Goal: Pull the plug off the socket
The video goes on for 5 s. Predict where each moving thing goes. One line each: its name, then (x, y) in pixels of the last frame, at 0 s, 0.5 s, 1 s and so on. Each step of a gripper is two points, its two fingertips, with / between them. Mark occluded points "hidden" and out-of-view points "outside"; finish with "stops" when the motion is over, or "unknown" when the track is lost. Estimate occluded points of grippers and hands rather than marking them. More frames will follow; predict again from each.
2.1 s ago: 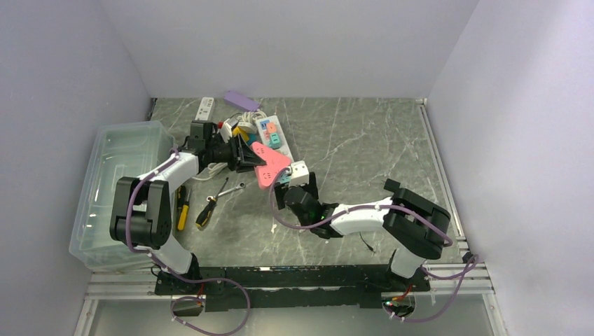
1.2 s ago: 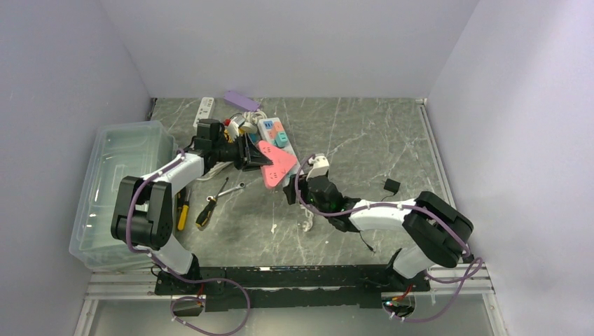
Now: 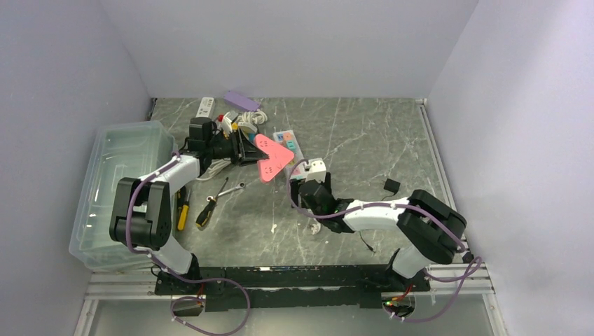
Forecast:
pink triangular socket adapter: (273, 157) (272, 158) (270, 157) (288, 158) (325, 163) (353, 173) stops
robot's left gripper: (265, 159)/(268, 156) (265, 159)/(267, 157) (260, 159)/(264, 157) (279, 155)/(283, 154) (320, 170)/(326, 170) (349, 173)/(354, 173) (341, 178)/(356, 178) (329, 156)/(347, 158) (265, 146)/(284, 145) (254, 154)/(273, 150) (242, 148)/(260, 141)
robot's right gripper: (293, 192)/(314, 187) (293, 196)/(314, 191) (289, 197)/(313, 190) (309, 177)/(336, 175) (357, 166)/(382, 177) (356, 170)/(381, 180) (356, 169)/(382, 179) (358, 167)/(383, 178) (320, 165)/(343, 164) (284, 155)/(299, 151) (277, 159)/(290, 154)

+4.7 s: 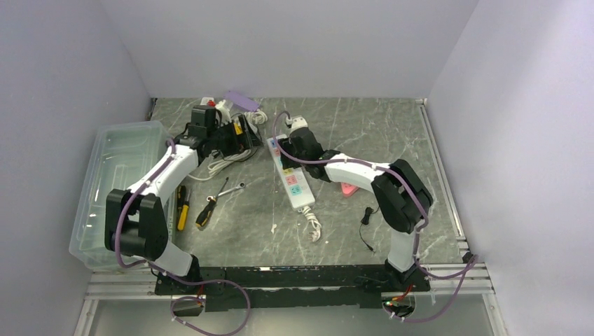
white power strip with coloured sockets: (291, 172) (291, 172) (301, 180) (303, 192) (305, 203) (302, 203) stops
robot's left gripper: (245, 150)/(263, 144) (242, 147)/(259, 140) (247, 150)/(262, 142) (265, 172)/(278, 166) (270, 179)/(280, 175) (273, 178)/(279, 176) (275, 175)/(280, 174) stops
robot's right gripper: (282, 159)/(296, 155) (280, 159)/(289, 156) (291, 165)/(297, 163) (296, 188)/(302, 185) (293, 189)/(300, 186) stops

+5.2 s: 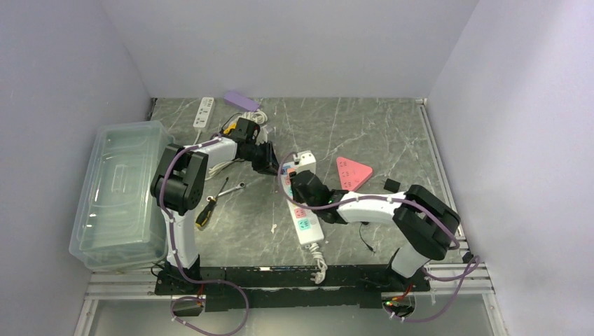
robot's left gripper: (279, 175)/(282, 174) (280, 175)/(283, 174) (281, 175)/(284, 174) (282, 176)/(285, 175) (282, 177)/(285, 176) (282, 176)/(285, 175) (282, 178)/(285, 177) (281, 178)/(286, 176) (267, 171)/(280, 165) (283, 172)/(291, 167) (286, 171)/(290, 168)

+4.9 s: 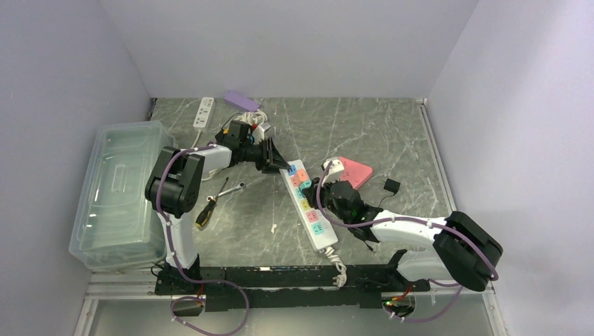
white power strip with coloured sockets: (309, 205) (306, 207) (305, 207) (304, 208) (303, 209) (303, 208) (302, 209) (298, 210) stops
teal plug: (305, 187) (302, 189) (301, 189) (300, 189) (300, 190) (300, 188) (299, 190) (311, 178) (320, 177) (328, 181) (333, 184)
robot's right gripper: (303, 189)/(310, 187) (300, 191)/(306, 188) (299, 191)/(306, 188) (299, 191)/(305, 188) (296, 193)/(303, 190) (299, 189)/(306, 186) (297, 192)/(303, 189) (306, 180)/(313, 178) (326, 176)/(333, 177) (328, 175)/(345, 179) (315, 174)/(334, 173)

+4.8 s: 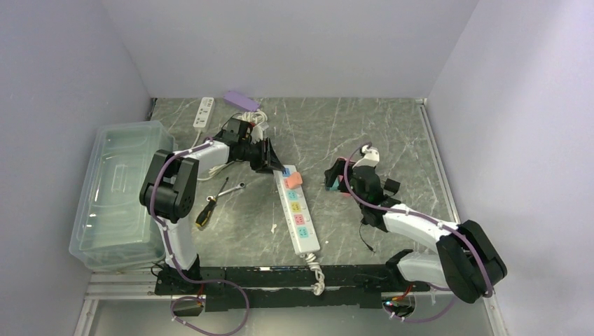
orange plug: (293, 180) (294, 182) (295, 183) (295, 185) (296, 185) (297, 185) (299, 185) (303, 180) (317, 177) hidden (329, 184)
robot's right gripper: (326, 172)/(347, 175) (291, 190)/(308, 183) (292, 187)/(303, 184) (293, 186)/(301, 185) (296, 185)/(302, 184) (297, 185)/(304, 185) (298, 186)/(305, 185) (301, 183)/(307, 183) (309, 183)/(316, 183) (327, 178)/(338, 181) (324, 173)/(348, 178)

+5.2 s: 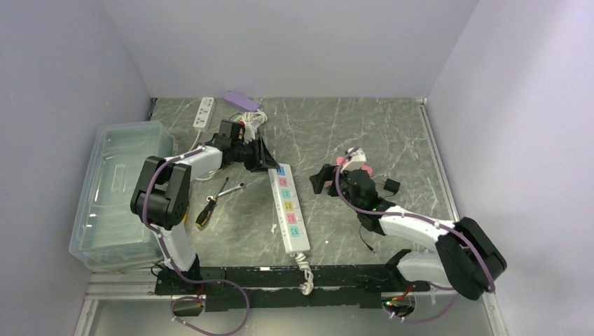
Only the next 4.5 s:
pink triangular socket adapter: (353, 174) (353, 174) (353, 174) (353, 174) (353, 174) (353, 174) (353, 173) (357, 172) (368, 172) (368, 172)
white power strip with coloured sockets: (289, 209) (284, 205) (279, 202) (275, 201) (277, 200) (283, 199) (297, 195) (316, 188) (324, 189) (324, 189)
robot's left gripper: (273, 169)/(279, 167) (273, 164)/(278, 162) (268, 163)/(273, 160) (261, 162)/(267, 159) (263, 160)/(269, 157) (264, 160)/(269, 157) (244, 146)/(262, 143) (221, 147)/(243, 145) (209, 164)/(231, 161) (218, 169)/(233, 169)
robot's right gripper: (310, 177)/(333, 176) (274, 201)/(293, 188) (269, 197)/(289, 186) (261, 193)/(282, 184) (264, 192)/(285, 184) (267, 192)/(286, 186) (276, 190)/(297, 185) (308, 178)/(329, 178) (311, 180)/(335, 178) (309, 177)/(333, 174)

